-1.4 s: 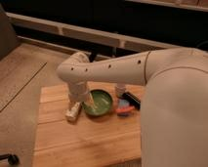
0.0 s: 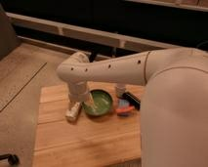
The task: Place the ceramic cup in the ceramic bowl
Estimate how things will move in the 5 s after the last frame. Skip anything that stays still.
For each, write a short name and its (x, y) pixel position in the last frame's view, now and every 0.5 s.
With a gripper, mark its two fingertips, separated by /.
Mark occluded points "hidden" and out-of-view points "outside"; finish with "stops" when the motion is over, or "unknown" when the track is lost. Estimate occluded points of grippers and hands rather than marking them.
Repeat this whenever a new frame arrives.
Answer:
robot's right gripper: (73, 110)/(93, 108) (73, 110)/(93, 108) (75, 105)/(95, 101) (90, 80)/(111, 77) (97, 72)/(118, 69) (103, 79)/(123, 78) (99, 71)/(117, 67) (98, 69)/(114, 64) (104, 73)/(120, 69) (108, 81)/(124, 78) (104, 85)/(119, 82)

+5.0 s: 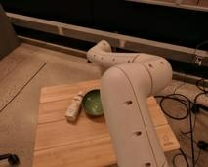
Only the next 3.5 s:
robot's right gripper: (104, 85)/(119, 82) (110, 88)/(121, 85) (115, 81)/(116, 81) (108, 74)/(110, 73) (95, 75)/(96, 75) (86, 85)/(87, 84) (87, 94)/(88, 94) (89, 97)/(96, 93)

